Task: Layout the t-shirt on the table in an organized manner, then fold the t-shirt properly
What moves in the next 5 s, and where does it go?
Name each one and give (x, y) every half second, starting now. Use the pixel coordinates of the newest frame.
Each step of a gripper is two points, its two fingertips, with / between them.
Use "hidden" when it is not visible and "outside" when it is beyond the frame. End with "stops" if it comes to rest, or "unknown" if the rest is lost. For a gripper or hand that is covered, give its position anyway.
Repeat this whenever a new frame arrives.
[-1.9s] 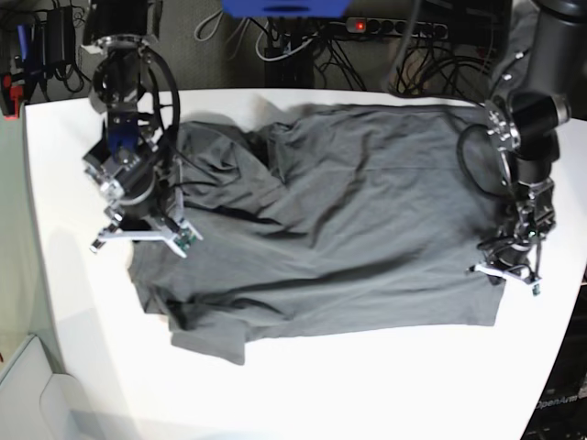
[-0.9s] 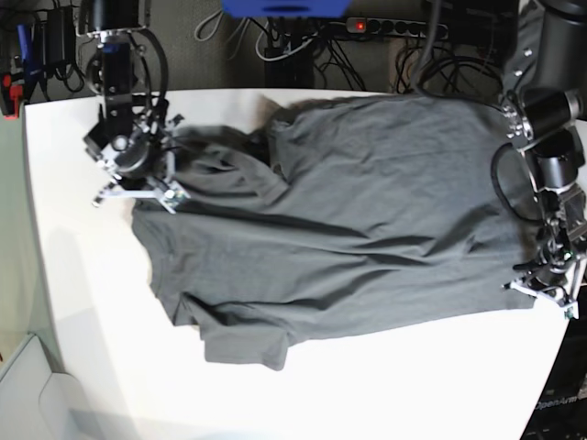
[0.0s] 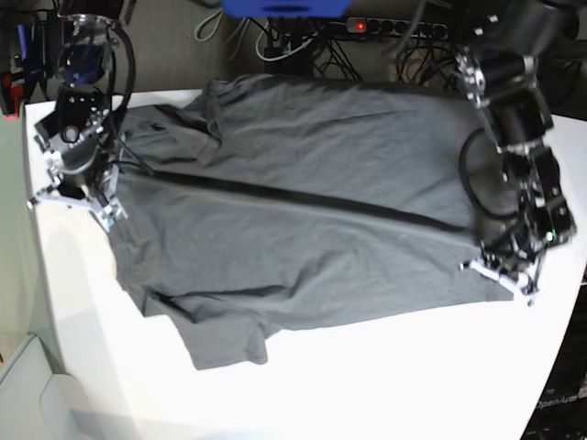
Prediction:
grey t-shirt: (306, 211) (308, 211) (327, 213) (341, 215) (342, 221) (343, 225) (343, 225) (340, 225) (338, 225) (338, 225) (343, 225)
robot's left gripper: (480, 266)/(480, 266) (471, 177)/(471, 177) (504, 199)/(504, 200) (513, 237)/(512, 237) (509, 183)/(509, 183) (513, 166)/(513, 166) (515, 162)/(514, 162) (527, 171)/(527, 171) (494, 247)/(494, 248) (456, 281)/(456, 281) (493, 278)/(493, 278)
robot's right gripper: (97, 192)/(88, 198) (146, 235)/(137, 242) (189, 282)/(182, 289) (223, 273)/(216, 279) (171, 339)/(163, 342) (215, 337)/(206, 341) (245, 346)/(237, 349) (205, 339)/(196, 341) (160, 303)/(152, 305) (150, 283)/(141, 287) (149, 244)/(140, 249)

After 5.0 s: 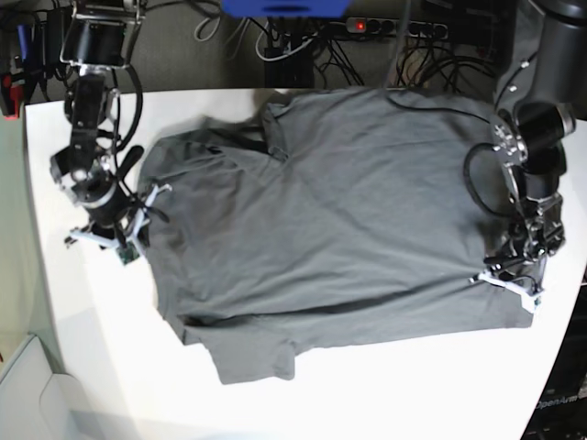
grey t-shirt: (343, 225) (347, 225) (347, 225) (347, 225) (347, 225) (349, 225) (350, 225) (351, 233) (352, 255) (339, 277) (334, 284)
robot's left gripper: (493, 278)/(493, 278) (486, 301)/(485, 302) (557, 167)/(523, 175) (560, 119)/(527, 126) (541, 126)/(511, 136) (527, 135)/(522, 136) (527, 134)/(522, 136) (527, 135)/(522, 137) (553, 196)/(549, 198) (546, 292)/(541, 293) (495, 308)/(489, 309)
robot's right gripper: (149, 244)/(140, 249) (163, 223)/(148, 232) (152, 192)/(123, 208) (161, 161)/(133, 177) (161, 154)/(133, 170) (169, 143)/(141, 160) (194, 137)/(168, 156) (196, 166)/(194, 168) (150, 223)/(148, 225) (120, 325)/(118, 326) (114, 373)/(112, 374)

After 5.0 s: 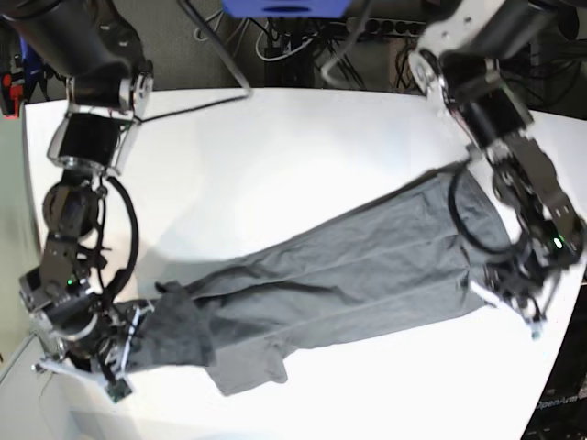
grey t-shirt: (334, 284) (338, 290) (338, 290) (324, 289) (307, 318) (282, 379) (255, 374) (271, 331) (280, 304) stops
robot's left gripper: (495, 308)/(489, 309) (453, 207)/(415, 212) (439, 201)/(403, 206) (418, 203)/(414, 203) (477, 315)/(473, 316) outside (452, 373)/(449, 373) (449, 274)/(444, 275) (470, 256)/(435, 256) (451, 258)/(416, 259) (467, 259)/(432, 263)
robot's right gripper: (114, 373)/(112, 374) (127, 359)/(125, 360) (129, 350)/(127, 351) (129, 349)/(127, 351) (109, 394)/(107, 396) outside (73, 376)/(71, 377) (130, 292)/(127, 293) stops

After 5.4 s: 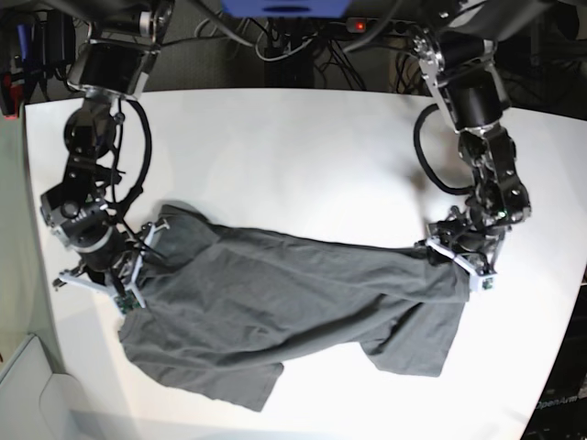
grey t-shirt: (280, 304) (280, 304) (282, 305) (305, 284) (319, 265) (302, 258) (287, 256) (283, 246) stops
robot's left gripper: (453, 259)/(430, 263) (434, 261)/(434, 261) (469, 278)/(468, 278) (498, 201)/(497, 201) (480, 119)/(479, 119) (479, 116)/(478, 116) (494, 127)/(493, 127) (496, 127)/(495, 127) (495, 126)/(494, 126) (496, 134)/(495, 134) (496, 135)/(496, 135)
robot's right gripper: (134, 288)/(132, 289) (132, 287)/(129, 288) (133, 287)/(130, 288) (126, 288)/(123, 289) (100, 291)/(98, 293) (90, 242)/(88, 244) (81, 241)/(80, 243) (122, 231)/(120, 233) (131, 238)/(109, 262) (136, 201)/(135, 202) (132, 180)/(131, 180)

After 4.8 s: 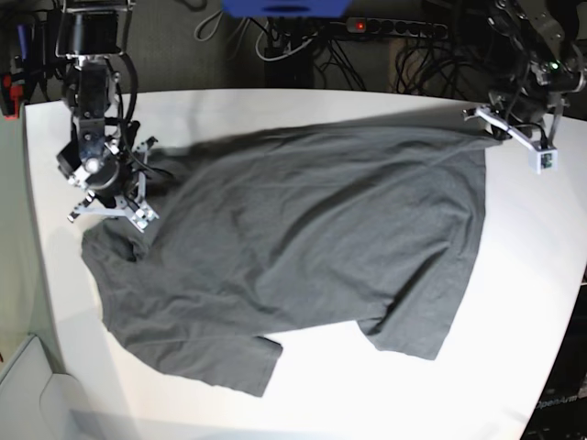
grey t-shirt: (286, 246) (282, 243) (278, 241) (277, 240) (277, 239) (275, 233) (281, 223) (288, 217) (291, 215) (295, 214) (298, 213)
robot's left gripper: (497, 136)/(496, 136) (497, 141)/(496, 141) (498, 144)/(497, 144) (513, 153)/(512, 153) (539, 153)/(519, 151) (463, 275)/(446, 276) (445, 236)/(430, 238) (465, 226)/(448, 226) (456, 324)/(443, 332) (500, 284)/(488, 296) (526, 261)/(517, 274)
robot's right gripper: (130, 196)/(130, 196) (137, 127)/(137, 128) (149, 139)/(148, 140) (120, 214)/(119, 215) (133, 206)/(132, 207) (156, 172)/(155, 173) (122, 149)/(122, 150) (137, 230)/(136, 231) (146, 207)/(145, 208) (128, 208)/(127, 208) (124, 248)/(123, 249)

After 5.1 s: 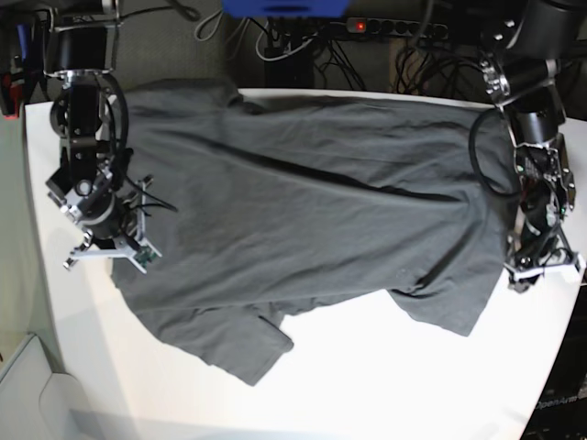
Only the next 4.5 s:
grey t-shirt: (299, 213) (299, 213) (314, 211) (317, 211) (317, 211) (317, 211) (317, 210) (322, 209) stops
robot's left gripper: (526, 279)/(517, 292) (463, 307)/(462, 308) (516, 269)/(516, 269) (521, 262)/(521, 262) (521, 262)/(521, 262) (521, 256)/(521, 256) (521, 256)/(521, 256) (519, 257)/(519, 257) (520, 258)/(520, 259) (504, 294)/(504, 294)
robot's right gripper: (130, 248)/(129, 249) (138, 238)/(137, 238) (133, 237)/(132, 238) (151, 295)/(150, 296) (223, 340)/(222, 340) (226, 304)/(225, 304) (203, 267)/(202, 268) (227, 225)/(227, 226) (190, 236)/(189, 237) (204, 298)/(204, 299)

